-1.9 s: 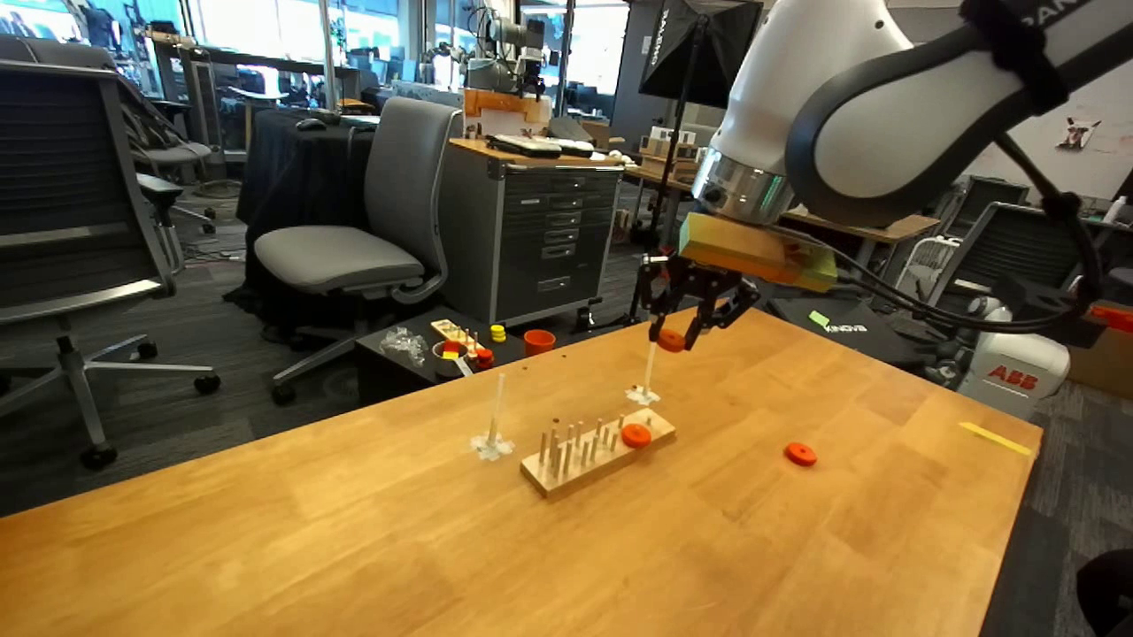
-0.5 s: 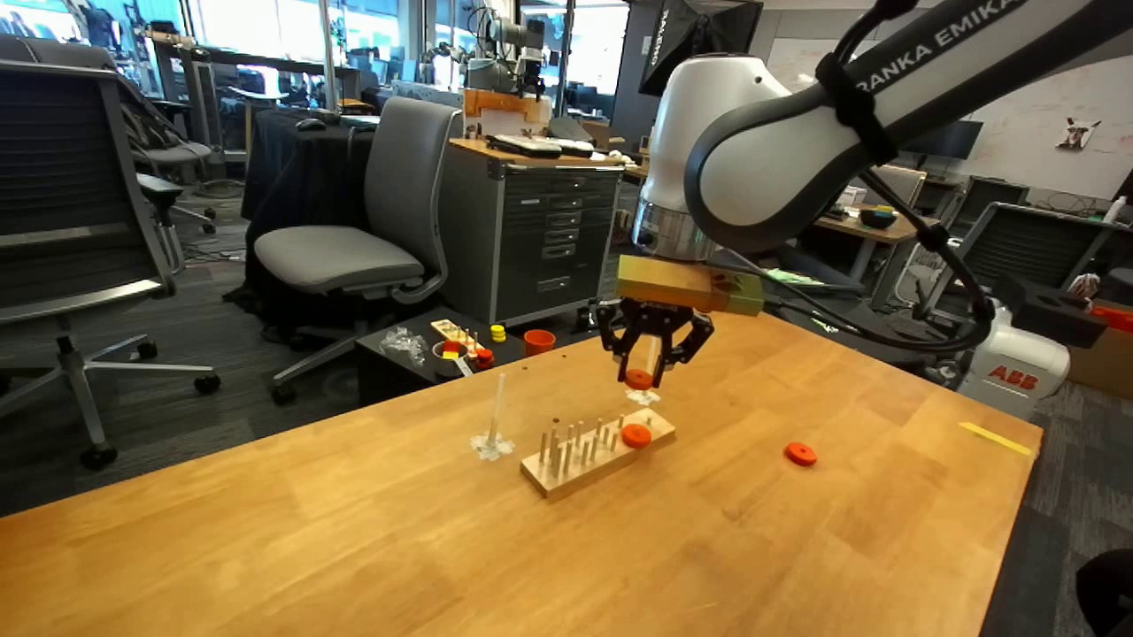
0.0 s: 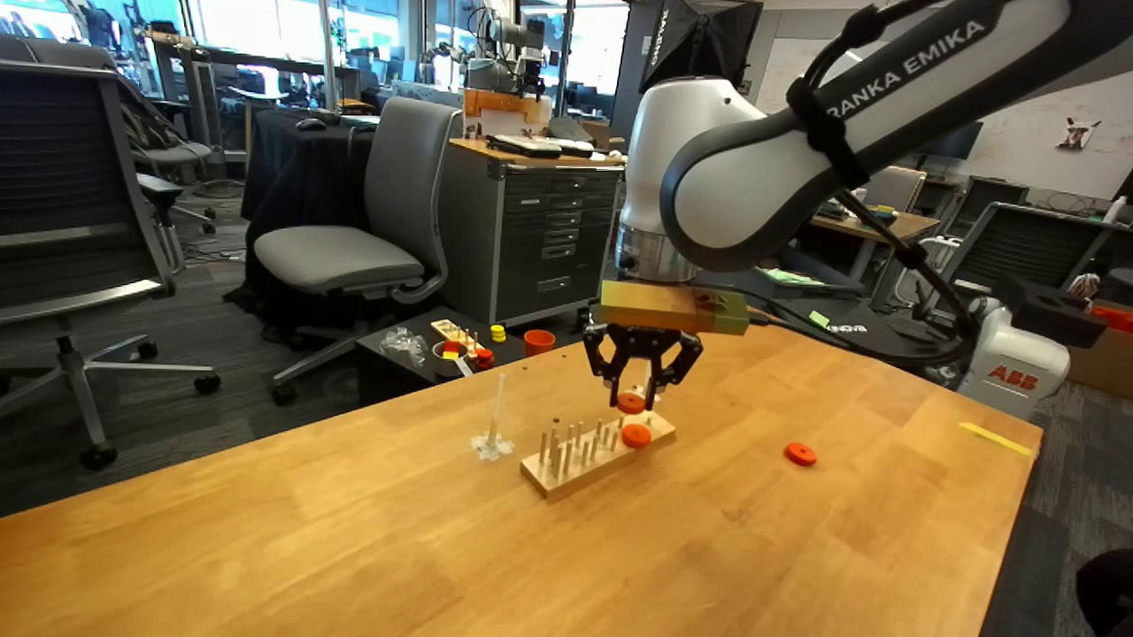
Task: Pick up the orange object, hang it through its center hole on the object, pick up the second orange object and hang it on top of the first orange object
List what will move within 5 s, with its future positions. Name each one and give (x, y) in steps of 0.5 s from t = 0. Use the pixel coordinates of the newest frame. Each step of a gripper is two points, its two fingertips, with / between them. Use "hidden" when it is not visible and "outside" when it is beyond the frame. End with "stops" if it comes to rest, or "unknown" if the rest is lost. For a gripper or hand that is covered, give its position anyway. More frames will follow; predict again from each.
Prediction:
orange disc: (630, 403) (627, 418) (628, 395) (632, 387) (630, 409) (627, 413) (627, 414) (628, 419) (628, 419) (630, 420) (637, 425)

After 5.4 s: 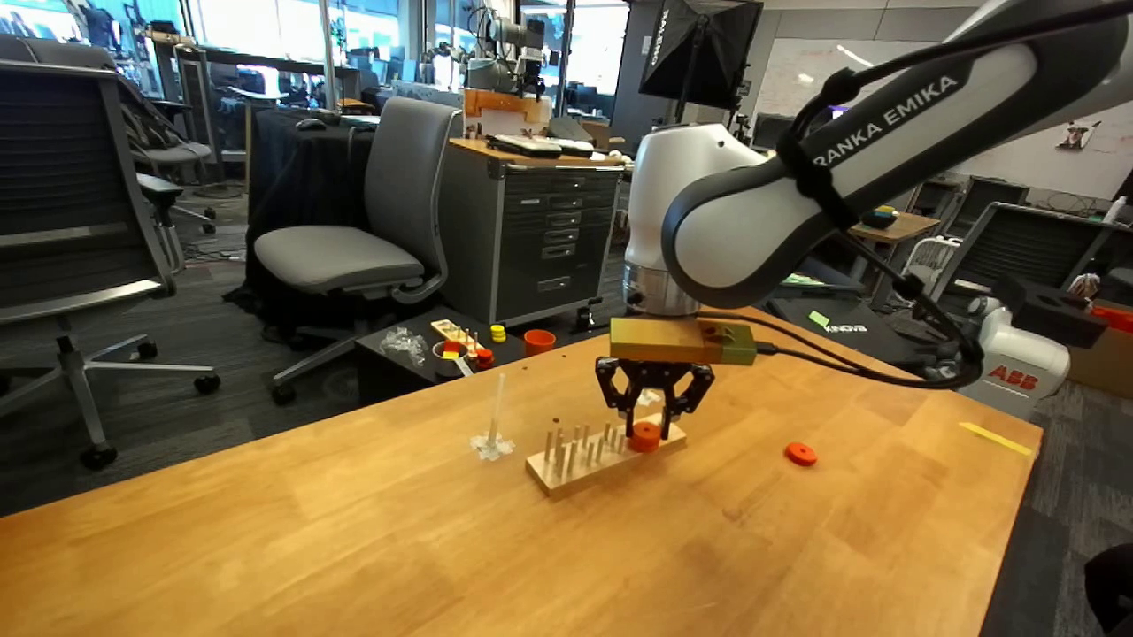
gripper: (662, 436)/(631, 434) (672, 434)/(630, 432) (674, 434)/(629, 432) (674, 434)/(629, 432) (676, 436)/(645, 434) (668, 426)/(639, 424) (663, 427)/(633, 426) (663, 427)/(633, 425) (663, 427)/(633, 425) (669, 427)/(628, 425) (683, 425)/(617, 421)

